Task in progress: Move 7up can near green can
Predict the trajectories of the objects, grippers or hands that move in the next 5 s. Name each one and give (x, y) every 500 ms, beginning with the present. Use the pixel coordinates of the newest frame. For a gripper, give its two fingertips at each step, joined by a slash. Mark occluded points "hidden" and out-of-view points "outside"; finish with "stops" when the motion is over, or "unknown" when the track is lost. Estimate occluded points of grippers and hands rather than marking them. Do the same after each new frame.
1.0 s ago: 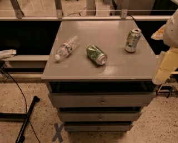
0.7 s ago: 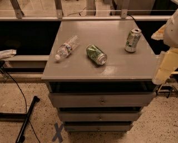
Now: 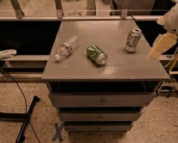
silver and green 7up can: (133, 40) (133, 40) (133, 40) (133, 40) (133, 40) (134, 38) (132, 35) (125, 33) (118, 34) (113, 39) (113, 41)
robot gripper: (149, 59)/(157, 22) (142, 45)/(161, 14) (136, 36)/(154, 16) (131, 34)/(147, 23) (128, 38)/(140, 30) (128, 37)/(136, 31) (127, 35)/(133, 28) (120, 33)/(126, 24) (114, 35)/(120, 25) (110, 39)/(115, 29) (109, 42)/(114, 31)

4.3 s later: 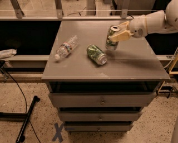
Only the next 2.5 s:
silver and green 7up can: (113, 38) (113, 40) (113, 43) (112, 45) stops
robot gripper: (110, 39)/(115, 28) (109, 41)/(114, 30) (109, 44)/(113, 32) (115, 47)/(117, 31) (131, 51)/(134, 28) (141, 53)/(147, 27)

